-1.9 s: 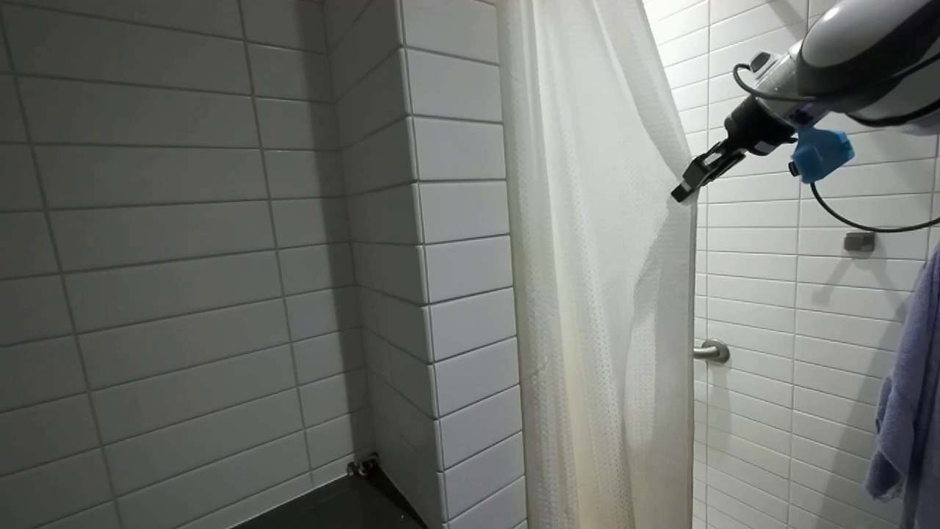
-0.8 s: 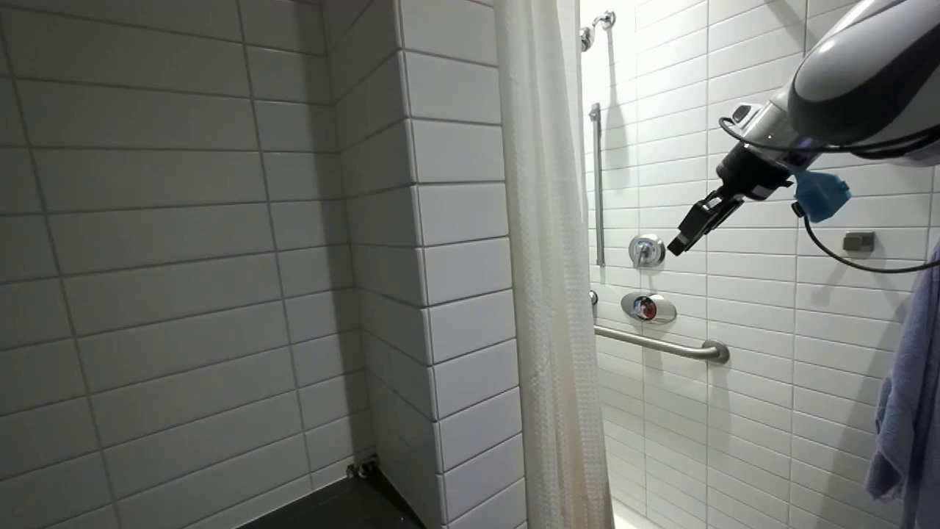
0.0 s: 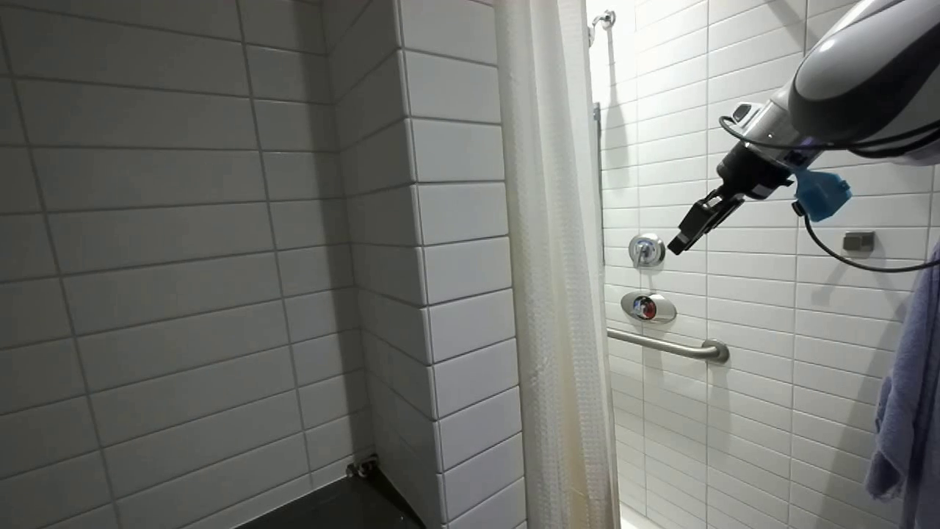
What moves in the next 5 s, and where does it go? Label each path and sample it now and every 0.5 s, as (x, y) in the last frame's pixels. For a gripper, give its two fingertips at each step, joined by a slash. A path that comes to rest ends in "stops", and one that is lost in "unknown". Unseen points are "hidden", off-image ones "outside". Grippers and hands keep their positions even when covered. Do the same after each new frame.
gripper: (680, 248)/(672, 252) (680, 248)/(672, 252) (682, 249)/(673, 253) (716, 252)/(696, 263) (714, 253)/(704, 269) (692, 240)/(695, 259) (675, 228)/(686, 244) (665, 227)/(682, 239) (664, 220)/(685, 235) (641, 190)/(665, 204) (620, 169)/(645, 177)

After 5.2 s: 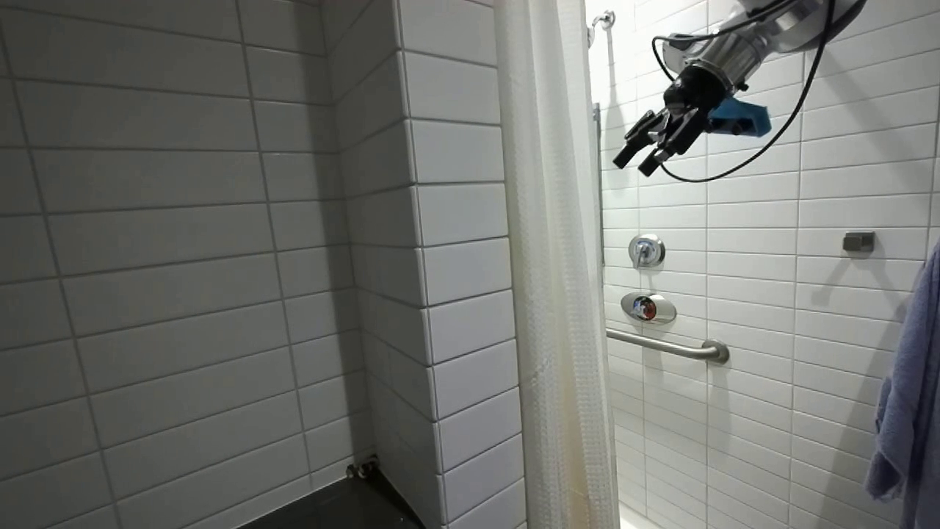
gripper: (617, 167)/(641, 174) (608, 167)/(633, 173) (598, 164)/(623, 170) (587, 157)/(613, 164) (590, 160)/(608, 166) (597, 168)/(600, 169) (595, 169)/(596, 169) (591, 169)/(601, 173) (589, 167)/(611, 175) (586, 159)/(612, 167) (578, 145)/(598, 151)

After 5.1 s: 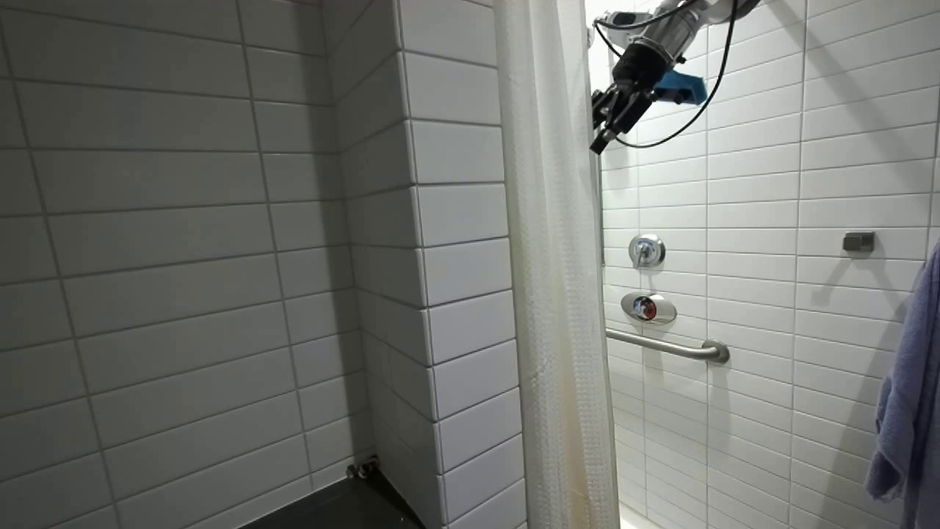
white shower curtain: (558, 262) (563, 263) (568, 264) (573, 264) (574, 264) (576, 264) (578, 264) (580, 264) (580, 264) (579, 264) (572, 264)
gripper: (577, 145)/(595, 152) (578, 153)/(581, 154) (590, 152)/(590, 152) (606, 141)/(606, 141) (610, 137)/(610, 137) (612, 136)/(612, 136) (614, 134)/(614, 134) (619, 130)/(619, 130) (621, 129)/(621, 129) (623, 129)/(623, 129) (619, 131)/(614, 129)

